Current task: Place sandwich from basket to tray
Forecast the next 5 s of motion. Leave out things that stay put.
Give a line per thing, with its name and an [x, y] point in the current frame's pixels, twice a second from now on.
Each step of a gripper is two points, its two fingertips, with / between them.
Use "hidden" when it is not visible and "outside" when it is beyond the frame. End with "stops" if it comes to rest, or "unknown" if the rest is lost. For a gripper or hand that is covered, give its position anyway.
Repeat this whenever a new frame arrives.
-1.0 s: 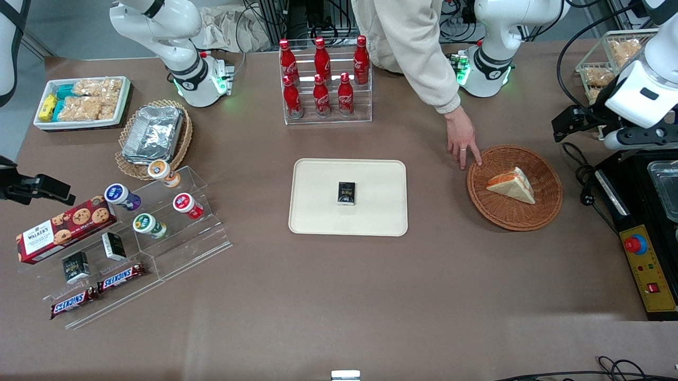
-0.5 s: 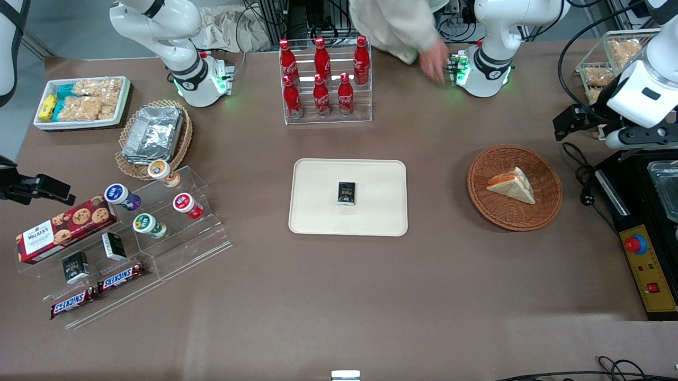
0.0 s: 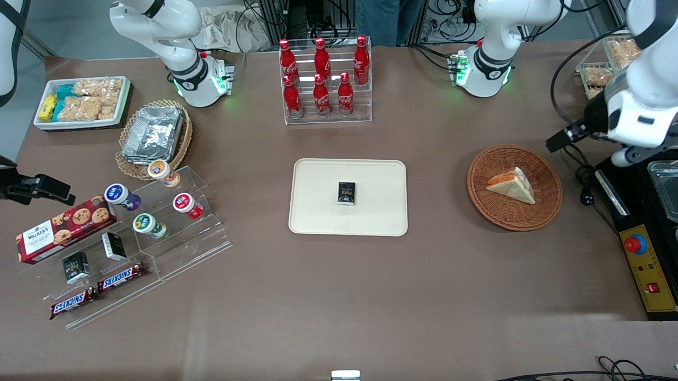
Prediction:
wrapped triangular sandwich: [513, 186] [513, 186] [513, 186] [513, 186] [517, 185] [510, 176] [477, 171] [435, 179] [396, 185] stops
gripper: [550, 150]/[584, 132] [528, 170]/[543, 144] [514, 180]/[526, 156] [511, 188]/[521, 164] [510, 187]/[515, 175] [526, 167]/[531, 162] [458, 157]/[465, 156] [405, 172]/[411, 172] [394, 176]/[401, 177] [383, 180]/[408, 182] [429, 173]/[466, 170]

